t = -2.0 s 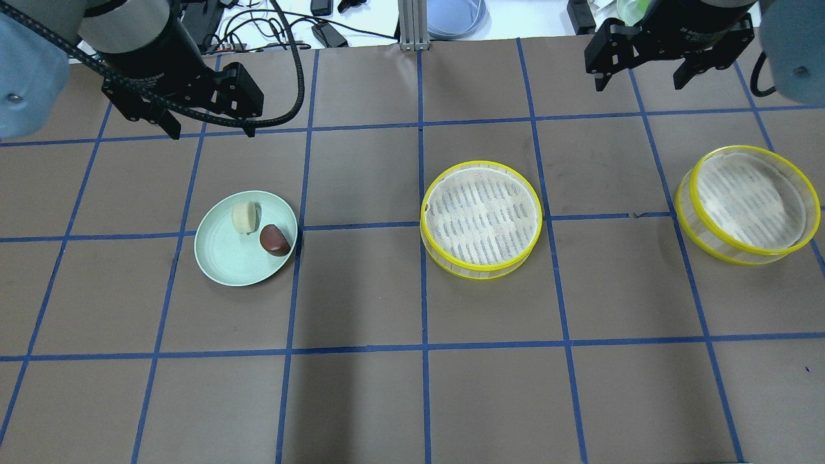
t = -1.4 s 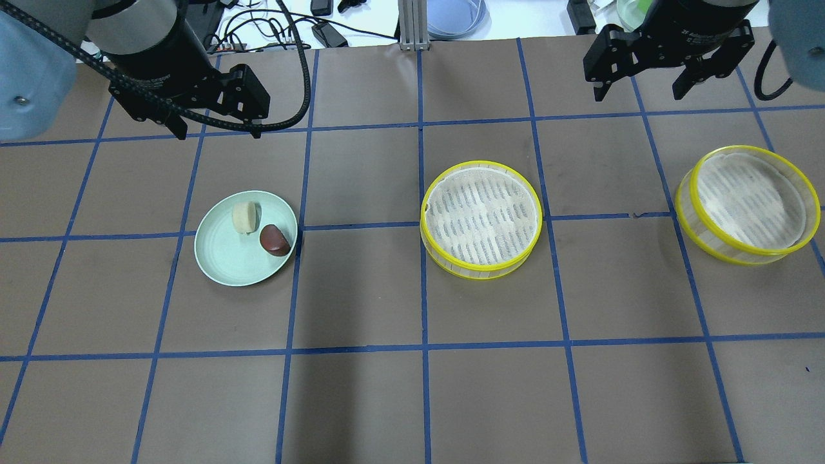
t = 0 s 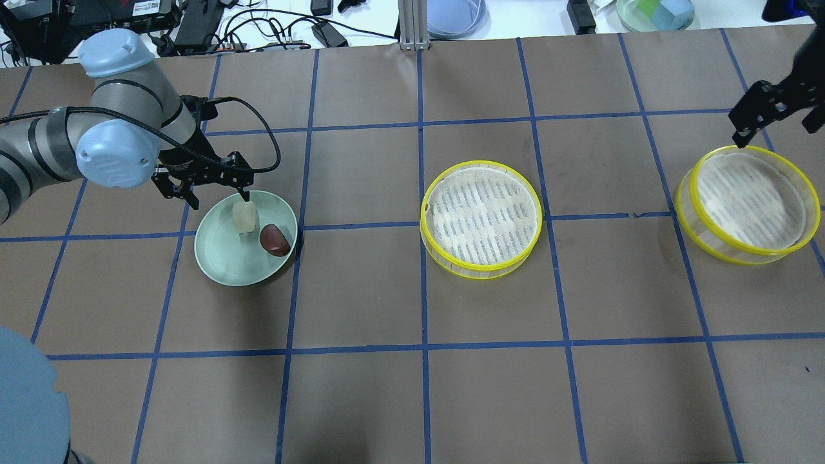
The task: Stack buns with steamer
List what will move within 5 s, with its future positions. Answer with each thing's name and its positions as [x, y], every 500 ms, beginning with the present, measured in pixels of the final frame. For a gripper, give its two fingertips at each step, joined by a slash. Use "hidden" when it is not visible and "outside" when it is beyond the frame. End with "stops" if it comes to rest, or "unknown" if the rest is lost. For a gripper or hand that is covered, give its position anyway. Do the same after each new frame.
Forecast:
white bun: [244, 217] [244, 217] [243, 216] [240, 202] [258, 185] [315, 160] [411, 170] hidden hidden hidden [451, 241]
yellow-rimmed steamer tray: [748, 205] [748, 205] [748, 205] [753, 214] [758, 217] [763, 208] [727, 197] [679, 190] [645, 187] [629, 185] [621, 184]
robot's left gripper: [199, 206]/[246, 198] [215, 214]/[258, 204] [224, 225]/[262, 216] [237, 221]/[250, 218] [242, 180]/[245, 179] [311, 158]/[315, 157] [412, 167]/[416, 166] [447, 202]/[451, 201] [454, 220]/[468, 218] [440, 226]/[487, 219] [438, 222]/[486, 214]
robot's right gripper: [740, 142]/[805, 129] [791, 166]/outside [791, 188]/outside [787, 198]/[815, 189] [802, 198]/[806, 196] [814, 189]/[819, 187] [778, 174]/[782, 172] [723, 166]/[728, 164] [690, 163]/[694, 161] [681, 164]/[686, 162] [673, 163]/[678, 162]

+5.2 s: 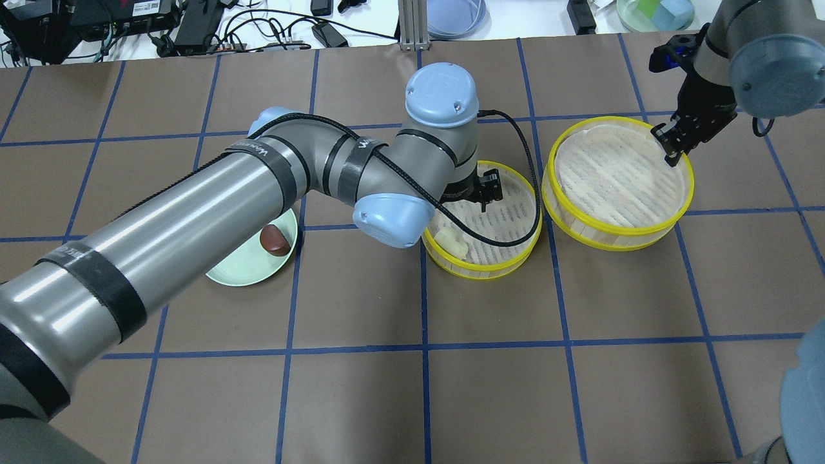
brown bun: [273, 240] [273, 240] [273, 240] [273, 240] [273, 240] [273, 240] [273, 240] [273, 240] [273, 240] [273, 239] [287, 202]
yellow-rimmed steamer tray: [617, 183] [577, 179] [517, 187] [492, 194] [483, 201] stops
robot's left gripper: [430, 214]/[479, 206] [343, 182]/[393, 175] [262, 193]/[311, 186] [219, 206]/[267, 200] [227, 216]/[273, 207] [234, 218]/[278, 207] [238, 208]/[282, 196] [248, 226]/[290, 213] [252, 250]/[293, 236] [266, 242]/[280, 237] [264, 204]/[270, 202]
robot's right gripper: [670, 163]/[674, 161] [634, 162]/[638, 161] [572, 177]/[578, 176] [541, 182]/[546, 181] [539, 191]/[543, 191] [540, 195]/[544, 194] [539, 189]/[543, 188] [537, 189]/[542, 188] [526, 174]/[563, 166] [550, 132]/[613, 121] [573, 94]/[649, 85]

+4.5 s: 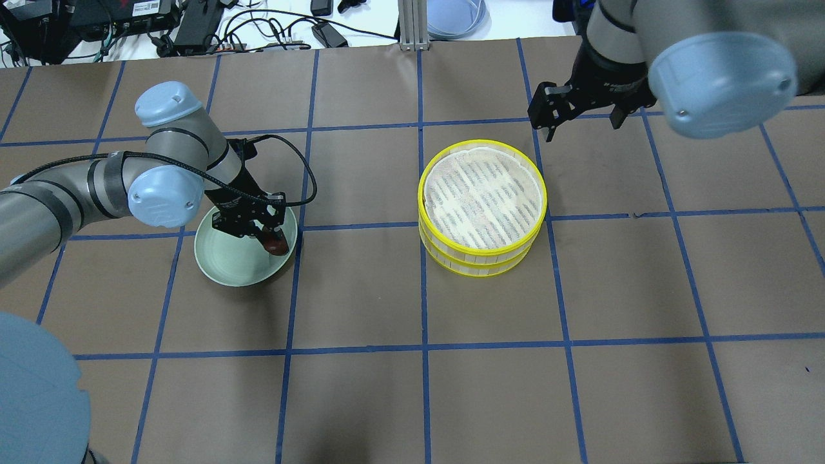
brown bun: [273, 240] [287, 203] [323, 179] [407, 181] [440, 187] [465, 183] [495, 171] [505, 166] stops
robot's left gripper: [266, 242]/[280, 237] [264, 205]/[270, 203] [329, 166]/[334, 165] [417, 171]/[422, 169] [445, 184]/[453, 181] [430, 189]/[470, 174] [412, 177]/[463, 158] [321, 150]/[375, 136] [237, 143]/[297, 133] [197, 127]/[265, 120] [205, 133]/[272, 124]
robot's right gripper: [549, 133]/[612, 122] [573, 94]/[649, 85] [576, 91]/[653, 82] [576, 92]/[653, 84] [576, 94]/[652, 85] [573, 92]/[650, 86] [570, 93]/[647, 91] stops

